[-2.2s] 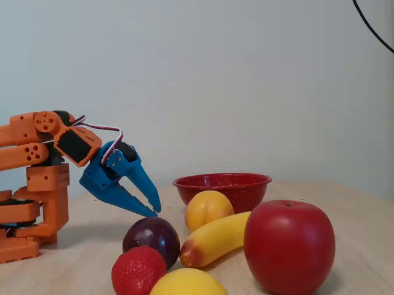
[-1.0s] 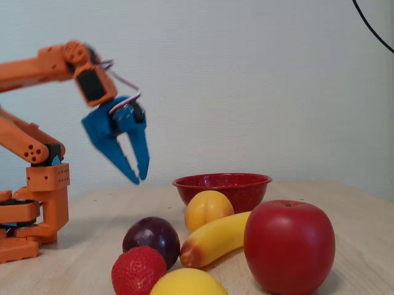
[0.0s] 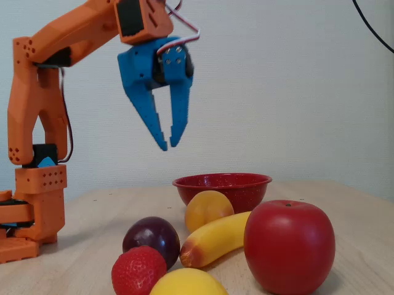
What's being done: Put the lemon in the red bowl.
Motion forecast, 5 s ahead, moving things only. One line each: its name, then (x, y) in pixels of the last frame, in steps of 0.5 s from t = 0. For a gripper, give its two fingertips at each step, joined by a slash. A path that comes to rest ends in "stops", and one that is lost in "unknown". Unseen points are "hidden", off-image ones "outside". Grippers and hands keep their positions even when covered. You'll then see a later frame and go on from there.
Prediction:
blue gripper: (166, 150)/(173, 146) (157, 162)/(166, 157) (128, 199)/(139, 194) (105, 246)/(208, 200) (95, 283)/(256, 221) (98, 294)/(272, 251) (109, 294)/(287, 262) (124, 294)/(302, 264) (123, 294)/(282, 280) (122, 294)/(262, 294) (124, 294)/(247, 294)

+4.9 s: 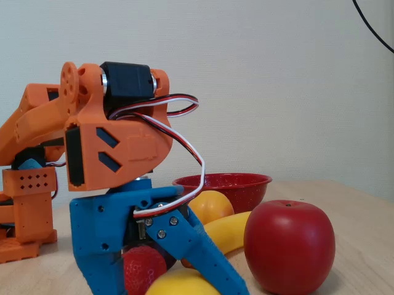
yellow lemon: (183, 294) (174, 294) (160, 291) (160, 187) (169, 122) (181, 101) (191, 139) (209, 168) (217, 188) (213, 190) (204, 192)
blue gripper: (124, 294)/(251, 294) (127, 294)/(235, 294) (117, 294)/(217, 294) (128, 207)/(209, 193) (147, 146)/(207, 125) (169, 121)/(208, 97) (182, 157)/(212, 134) (194, 179)/(223, 157) (190, 176)/(216, 159) (187, 145)/(199, 136) (171, 164)/(175, 159)

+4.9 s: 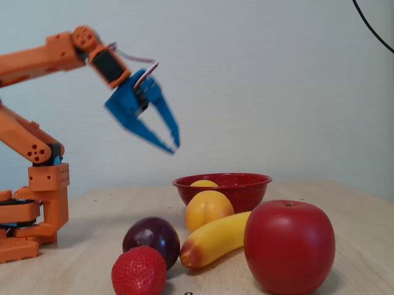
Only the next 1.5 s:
blue gripper: (173, 153)/(178, 147) (169, 192)/(172, 186) (169, 205)/(172, 198) (159, 214)/(162, 208)

